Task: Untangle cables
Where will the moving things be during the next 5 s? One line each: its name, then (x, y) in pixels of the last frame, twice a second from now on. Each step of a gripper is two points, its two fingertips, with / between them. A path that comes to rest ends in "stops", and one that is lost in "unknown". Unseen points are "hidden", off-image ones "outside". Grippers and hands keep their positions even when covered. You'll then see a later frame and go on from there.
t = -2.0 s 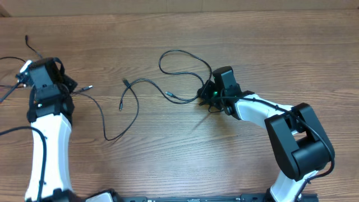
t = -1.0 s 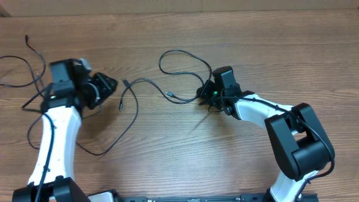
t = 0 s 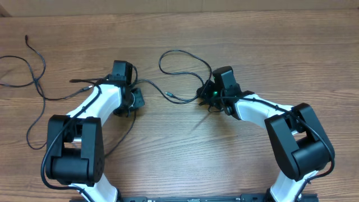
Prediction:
black cable with silver plugs: (172, 80) (162, 75) (159, 75) (157, 76) (156, 76) (155, 76) (152, 74) (126, 71) (113, 75) (103, 81) (97, 83)
long thin black cable: (76, 107) (67, 103) (69, 104) (75, 104) stops
robot's left gripper: (135, 106)/(135, 106) (95, 79)/(95, 79) (81, 91)/(86, 89) (104, 92)/(120, 86) (159, 72)/(178, 76) (176, 81)/(192, 86) (178, 68)/(178, 68) (109, 38)/(109, 38) (111, 46)/(111, 46) (73, 65)/(73, 65) (70, 82)/(96, 70)
robot's right gripper: (199, 91)/(201, 93) (199, 92)/(201, 93) (199, 92)/(201, 93) (198, 91)/(201, 93) (205, 97)/(205, 97) (221, 93)/(228, 99) (220, 91)/(229, 100) (218, 88)/(231, 102) (215, 86)/(232, 102) stops

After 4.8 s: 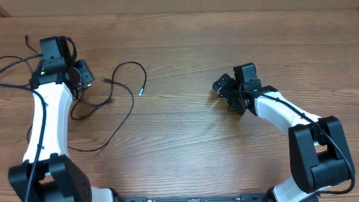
robot's left gripper: (70, 82)/(88, 73) (82, 79)/(106, 68) (87, 82)/(111, 70) (87, 82)/(111, 70) (87, 82)/(111, 70) (99, 72)/(125, 64) (107, 82)/(134, 78) (114, 98)/(139, 98) (115, 111)/(140, 112) (115, 121)/(140, 122) (110, 119)/(137, 122)

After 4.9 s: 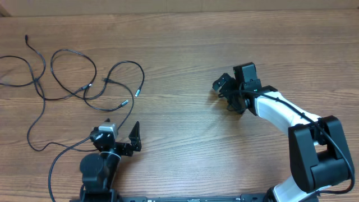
robot's right gripper: (215, 85)/(232, 101) (215, 85)/(232, 101) (215, 85)/(232, 101) (215, 85)/(232, 101) (215, 85)/(232, 101) (215, 74)/(232, 91) (229, 56)/(243, 73) (258, 62)/(268, 72) (249, 87)/(263, 101) (255, 112)/(268, 126) (253, 125)/(265, 139)

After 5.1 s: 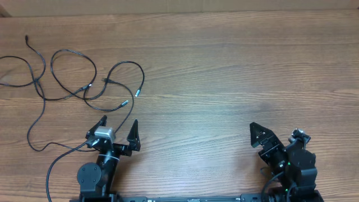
robot's right gripper: (253, 127)/(265, 141) (255, 129)/(266, 144) (257, 126)/(267, 141) (267, 111)/(275, 118) (278, 108)/(284, 107) (268, 108)/(275, 111) (263, 110)/(271, 117) (264, 110)/(272, 117) (256, 114)/(282, 113) (256, 115)/(286, 112) (255, 115)/(286, 112)

